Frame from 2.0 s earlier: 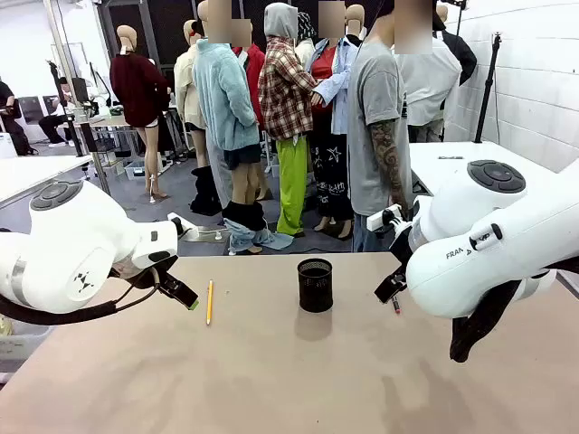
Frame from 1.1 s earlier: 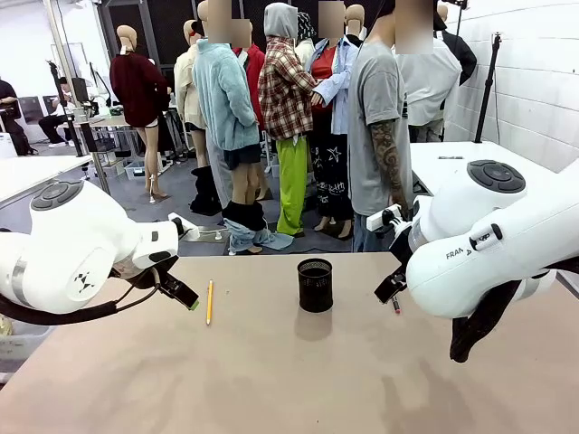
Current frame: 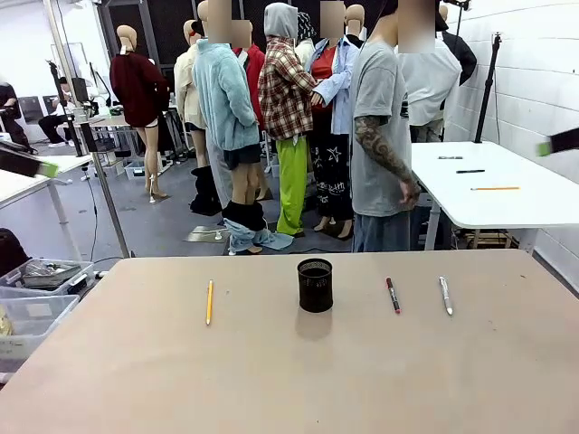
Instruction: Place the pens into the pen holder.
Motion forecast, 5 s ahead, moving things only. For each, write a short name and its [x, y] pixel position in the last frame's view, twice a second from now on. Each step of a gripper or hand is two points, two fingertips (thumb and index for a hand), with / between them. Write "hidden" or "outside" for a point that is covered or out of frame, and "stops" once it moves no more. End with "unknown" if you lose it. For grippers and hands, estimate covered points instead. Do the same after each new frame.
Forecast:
orange pencil: [495, 188] [495, 188] [496, 189] hidden hidden [459, 137] [445, 133] [435, 128] [436, 125] [439, 125] [443, 128]
hand (tattooed arm) on the left: [419, 194]/[413, 205] [470, 171]/[463, 178] [488, 182]/[483, 189] [490, 181]/[486, 189] [477, 162]/[473, 170] [459, 138]/[456, 147] [449, 135]/[447, 146] [446, 137]/[444, 148] [461, 155]/[458, 162] [455, 151]/[456, 158] [454, 135]/[456, 143]
hand on the right: outside outside outside outside outside [426, 127]/[431, 134] [431, 126]/[436, 132] [434, 124]/[438, 131] [431, 123]/[435, 131] [427, 127]/[429, 135] [438, 125]/[442, 130]
robot's left gripper: [65, 174]/[32, 155] outside outside stops
robot's right gripper: [577, 143]/[533, 150] outside outside [536, 172]/[495, 179] [522, 202]/[482, 215] [510, 209]/[470, 217] [471, 252]/[437, 255] [465, 274]/[431, 275] [467, 291]/[432, 293] [454, 292]/[437, 293] [446, 288]/[442, 289]

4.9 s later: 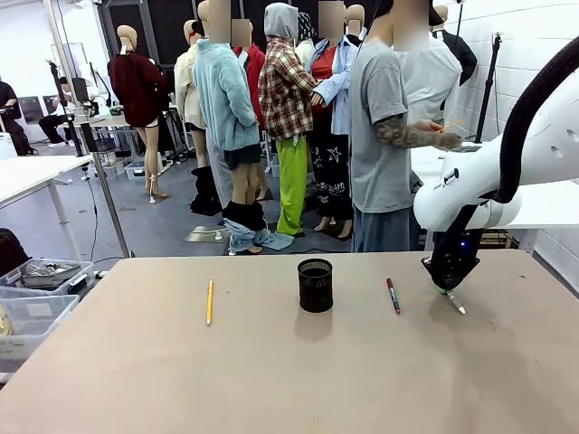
silver-white pen: [451, 297] [441, 269] [367, 238] [331, 231] [322, 240] [315, 250] [312, 251] [311, 273] stops
orange pencil: [443, 128] hidden hidden hidden hidden hidden hidden hidden [392, 128] [354, 130] [316, 136]
hand (tattooed arm) on the left: [458, 137]/[460, 145] [438, 128]/[440, 137] outside outside outside outside outside [400, 133]/[402, 140] [392, 130]/[394, 138] [352, 131]/[354, 140] [316, 137]/[320, 145]
hand on the right: [440, 126]/[443, 130] [432, 122]/[437, 129] outside outside outside outside outside outside [385, 122]/[380, 132] [353, 127]/[343, 134] [321, 134]/[309, 143]
robot's right gripper: [447, 291]/[443, 291] [431, 259]/[427, 261] [359, 222]/[357, 224] [334, 220]/[333, 222] [302, 220]/[303, 223] [308, 245]/[310, 248] [305, 242]/[307, 245] [306, 240]/[316, 250] [360, 204]/[361, 219] [402, 225]/[386, 239] [404, 256]/[379, 263]

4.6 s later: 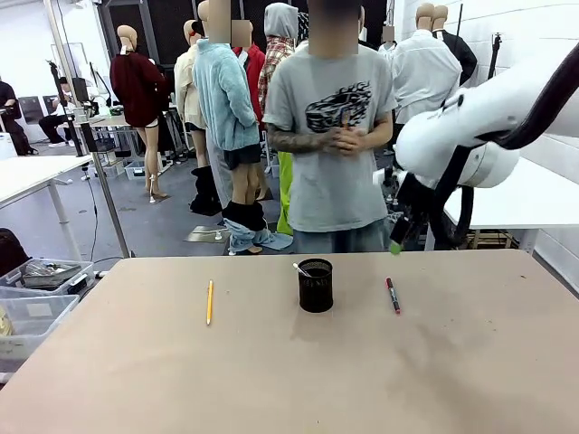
red and black marker: [393, 296] [393, 296] [393, 296] [393, 296] [393, 296] [393, 295] [391, 291] [375, 273] [360, 254] [425, 238] [466, 229]
orange pencil: [345, 131] [309, 137] [274, 144] [243, 140] [247, 143] [267, 149] [294, 155] [295, 181] [296, 206] [315, 244] [324, 266]
dark pen with blue end: hidden hidden hidden [249, 148] [251, 151] [269, 156] [293, 164] [297, 196] [300, 228] [309, 259] [312, 276]
grey pen: hidden hidden hidden hidden hidden hidden hidden hidden [298, 231] [313, 262] [318, 280]
hand (tattooed arm) on the left: [342, 131]/[345, 140] [310, 138]/[314, 146] [278, 145]/[283, 153] [254, 144]/[261, 153] [255, 144]/[262, 153] [271, 150]/[277, 159] [294, 159]/[298, 169] [299, 191]/[301, 205] [303, 223]/[304, 241] [318, 243]/[315, 263] [289, 230]/[274, 247]
hand on the right: [346, 128]/[334, 135] [314, 135]/[302, 145] [283, 142]/[271, 156] [261, 145]/[253, 169] [269, 142]/[258, 170] [284, 145]/[271, 165] [302, 150]/[288, 158] [321, 160]/[309, 174] [340, 169]/[330, 190] [345, 171]/[333, 192] [355, 201]/[351, 220]
robot's right gripper: [409, 238]/[392, 251] [394, 260]/[368, 266] [384, 277]/[356, 279] [401, 283]/[369, 284] [407, 291]/[377, 291] [398, 296]/[387, 296] [394, 294]/[390, 294] [402, 266]/[399, 267] [362, 254]/[360, 256] [410, 237]/[411, 240] [476, 238]/[478, 242]

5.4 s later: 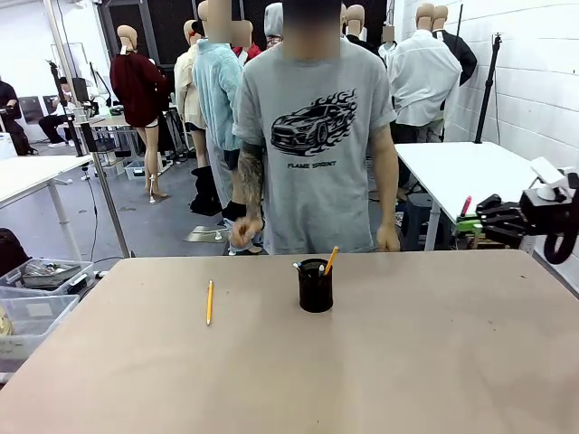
red and black marker: [460, 220] [378, 212] [338, 213] [322, 220] [313, 232] [313, 243] [313, 255] [310, 276] stops
hand (tattooed arm) on the left: [254, 232]/[241, 245] [248, 248]/[244, 259] [246, 249]/[242, 260] [255, 250]/[251, 262] [270, 248]/[265, 261] [275, 247]/[271, 259] stops
hand on the right: [379, 246]/[385, 257] [353, 248]/[356, 259] [350, 248]/[355, 259] [359, 247]/[364, 258] [368, 246]/[373, 258] stops
robot's right gripper: [458, 223]/[460, 226] [376, 213]/[378, 217] [337, 214]/[339, 217] [318, 219]/[321, 222] [311, 233]/[313, 235] [312, 245]/[314, 247] [311, 247]/[317, 251] [321, 231]/[337, 240] [386, 212]/[394, 227] [443, 227]/[446, 244] [452, 223]/[453, 240]

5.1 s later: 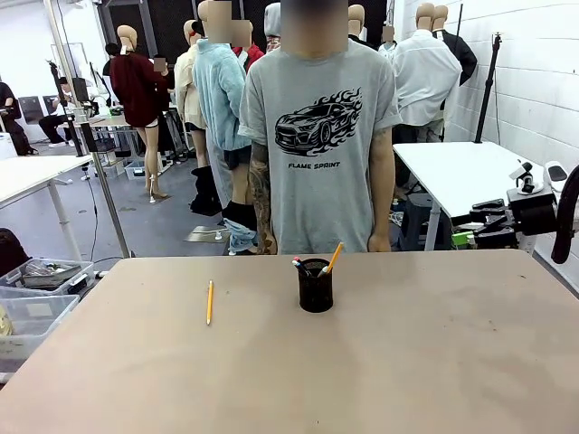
robot's left gripper: outside outside [77, 222]/[47, 208] [99, 229]/[66, 217] [127, 248]/[90, 242] [166, 281]/[128, 273] [190, 289]/[154, 283] [196, 291]/[160, 287] [211, 296]/[176, 293] [224, 305]/[190, 302] [216, 307]/[194, 306]

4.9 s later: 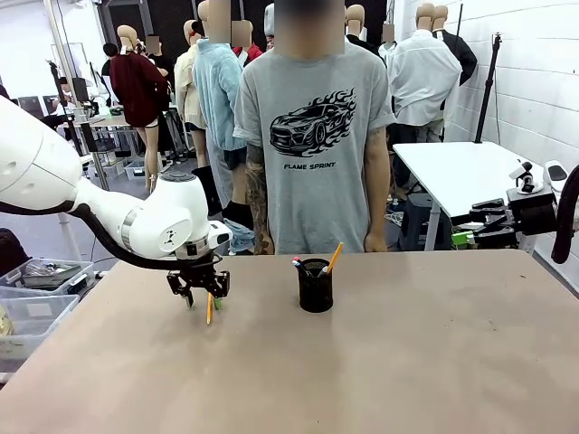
yellow pencil: [210, 302] [208, 303] [209, 303] [238, 276] [244, 279] [257, 256] [277, 231] [288, 222] [289, 222] [305, 220] [314, 226]
robot's left gripper: [217, 308]/[192, 306] [212, 308]/[202, 307] [209, 307]/[206, 307] [236, 280]/[234, 280] [241, 283]/[240, 284] [251, 268]/[251, 268] [273, 236]/[274, 236] [279, 228]/[281, 228] [285, 228]/[286, 227] [309, 227]/[310, 226] [314, 231]/[315, 230]

